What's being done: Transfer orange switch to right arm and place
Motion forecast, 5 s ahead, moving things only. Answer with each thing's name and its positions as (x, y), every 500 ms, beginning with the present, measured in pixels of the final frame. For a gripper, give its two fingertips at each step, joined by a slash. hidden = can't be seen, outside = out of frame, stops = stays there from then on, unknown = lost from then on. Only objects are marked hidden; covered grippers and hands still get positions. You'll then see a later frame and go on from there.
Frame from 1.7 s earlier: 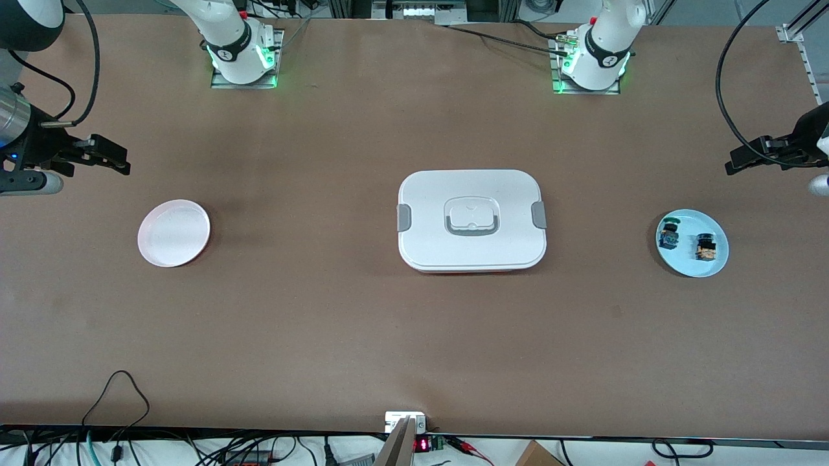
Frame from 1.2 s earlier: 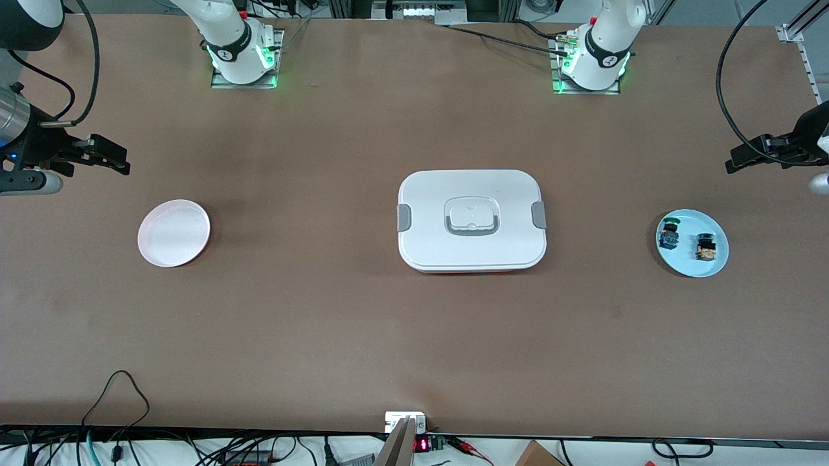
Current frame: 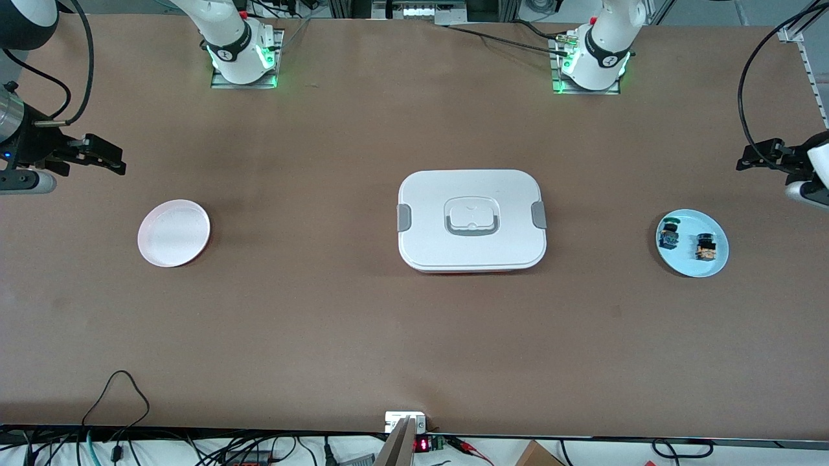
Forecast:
orange switch: (706, 246) (706, 246) (706, 246) (706, 246) (706, 246) (706, 246) (706, 246) (706, 246) (705, 246) (703, 243) (688, 217)
robot's left gripper: (739, 166)/(784, 181) (731, 170)/(767, 195) (733, 183)/(756, 217) (727, 205)/(740, 240) (721, 218)/(726, 252) (712, 226)/(715, 259) (711, 229)/(714, 262) (707, 233)/(711, 266) (704, 240)/(707, 265) (700, 234)/(703, 259) (692, 199)/(690, 228)

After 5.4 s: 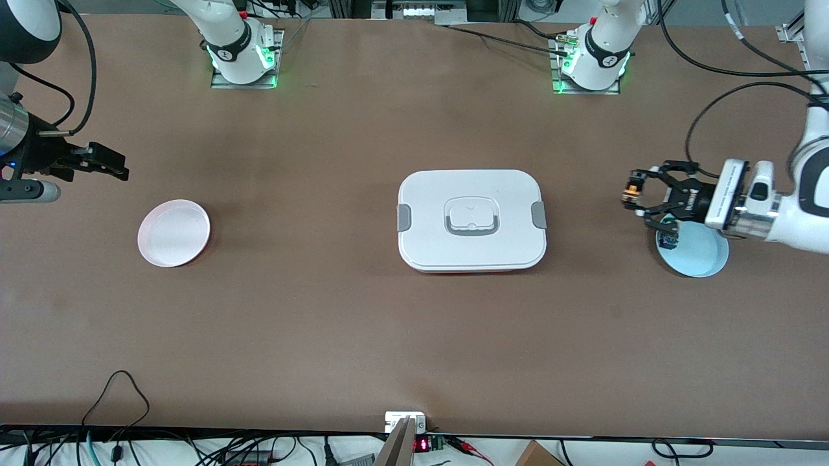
orange switch: (632, 193) (545, 164) (480, 139) (477, 127) stops
robot's left gripper: (633, 173)/(623, 203) (547, 145)/(536, 178) (478, 121)/(468, 155) (475, 109)/(469, 142) stops
robot's right gripper: (75, 176)/(125, 176) (105, 169)/(141, 167) (192, 149)/(214, 134) (244, 147)/(252, 134) (287, 152)/(292, 139) (337, 163)/(339, 152) (412, 152)/(418, 135) (433, 150)/(435, 128) (459, 152)/(462, 123) (466, 150)/(471, 118) (470, 149)/(474, 117)

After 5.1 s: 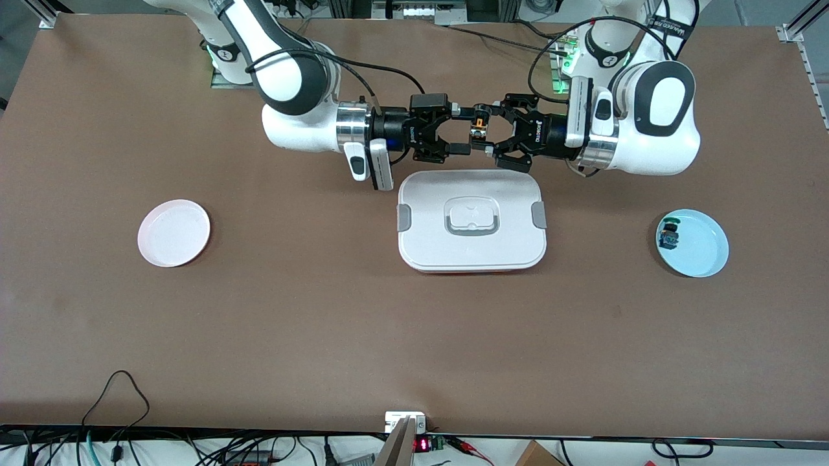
orange switch: (479, 127) (479, 127) (479, 127) (480, 127) (482, 124) (483, 123) (479, 127) (470, 135) (432, 148) (393, 161) (350, 165)
robot's left gripper: (476, 111)/(472, 142) (476, 111)/(472, 142) (477, 111)/(472, 142) (477, 111)/(472, 143) (482, 107)/(477, 143) (535, 117)/(531, 162) (596, 133)/(591, 177) (632, 136)/(628, 183) (658, 159)/(658, 206) (690, 171)/(697, 219) (760, 188)/(785, 235)
robot's right gripper: (471, 148)/(476, 116) (476, 146)/(482, 114) (482, 142)/(488, 112) (490, 135)/(493, 122) (492, 133)/(495, 120) (493, 133)/(495, 120) (491, 135)/(494, 122) (480, 147)/(483, 133) (453, 164)/(455, 149) (415, 175)/(415, 160) (364, 175)/(360, 161)

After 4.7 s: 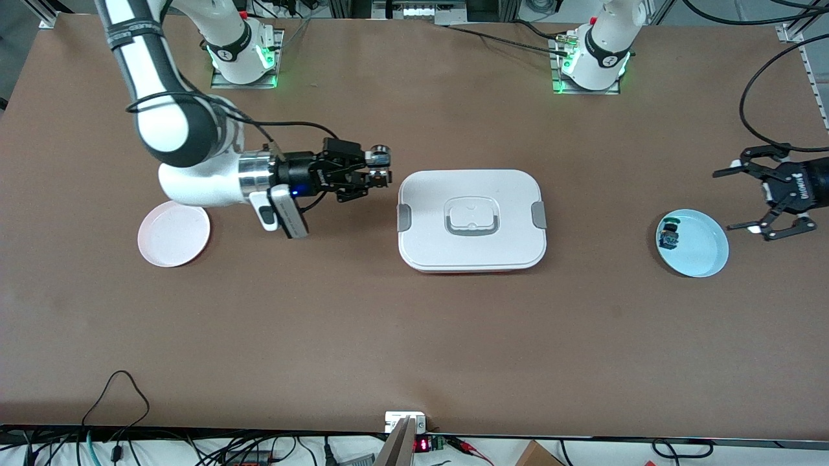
orange switch: (378, 166) (332, 164) (281, 160) (236, 155) (187, 167) (156, 192) (154, 216) (164, 226) (170, 229) stops
robot's left gripper: (715, 178)/(730, 227) (777, 185)/(813, 230) (782, 181)/outside (723, 180)/(776, 185) (712, 176)/(765, 178) (711, 172)/(764, 174) (710, 171)/(763, 174) (708, 171)/(761, 174) (715, 172)/(769, 173) stops
robot's right gripper: (391, 176)/(390, 161) (349, 173)/(345, 160) (297, 168)/(293, 156) (244, 160)/(244, 149) (189, 163)/(195, 151) (151, 199)/(157, 185) (151, 228)/(155, 213) (163, 233)/(165, 219) (169, 237)/(171, 223) (172, 238)/(175, 224) (176, 238)/(179, 225)

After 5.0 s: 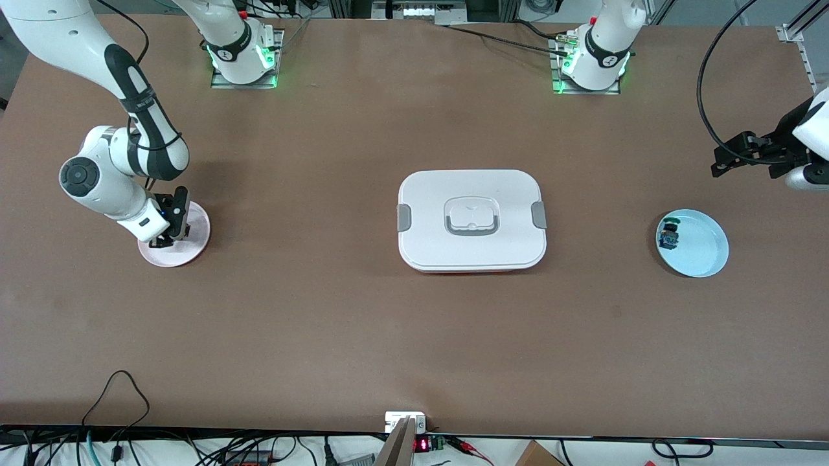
robot's right gripper: (176, 238)/(179, 225) (161, 247)/(170, 216) (137, 251)/(155, 217) (121, 250)/(149, 218) (140, 217)/(173, 199) (135, 193)/(171, 183) (98, 206)/(140, 199) (79, 195)/(126, 195) (62, 177)/(112, 179) (68, 185)/(117, 188) (60, 175)/(109, 178)

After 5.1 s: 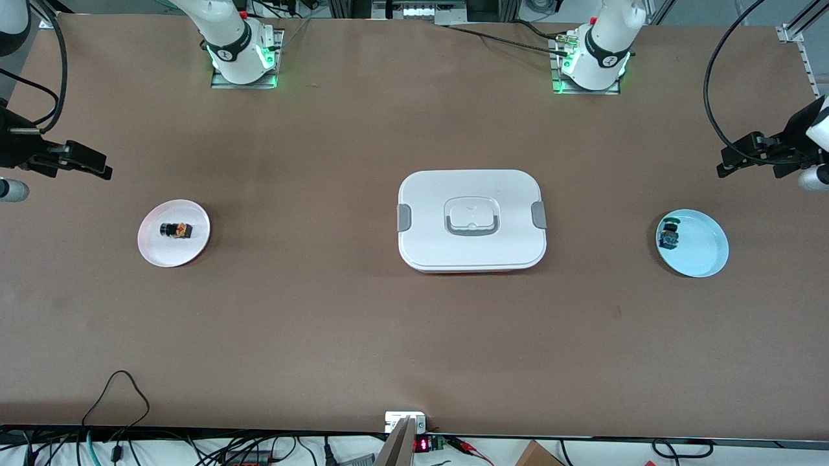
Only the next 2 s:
robot's left gripper: (721, 172)/(773, 173) (722, 172)/(774, 173) (722, 172)/(774, 173) (726, 172)/(779, 173) (737, 172)/(791, 172)

